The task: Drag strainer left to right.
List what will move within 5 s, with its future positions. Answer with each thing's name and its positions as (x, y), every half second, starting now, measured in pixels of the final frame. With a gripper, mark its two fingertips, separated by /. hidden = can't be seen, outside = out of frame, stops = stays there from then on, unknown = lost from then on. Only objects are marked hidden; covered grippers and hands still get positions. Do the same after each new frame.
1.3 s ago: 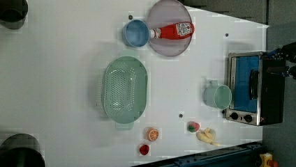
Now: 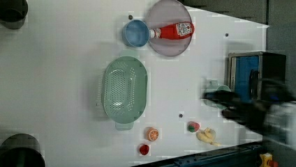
green oval strainer: (124, 90) (124, 90) (124, 90) (124, 90) (124, 90) (140, 91) (157, 91) (171, 91) (181, 91) (188, 91) (195, 91)
robot gripper: (202, 96)/(221, 113) (156, 90)/(170, 111) (132, 83)/(140, 106) (129, 83)/(135, 105) (131, 79)/(136, 100) (147, 81)/(149, 102) (162, 81)/(163, 101) (176, 81)/(177, 100) (185, 81)/(186, 100) (192, 82)/(194, 100) (199, 82)/(202, 100)

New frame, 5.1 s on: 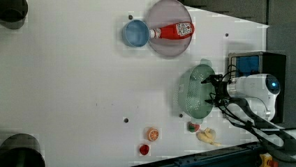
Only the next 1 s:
robot gripper: (201, 83)/(204, 101) (228, 73)/(235, 94) (277, 82)/(287, 102)

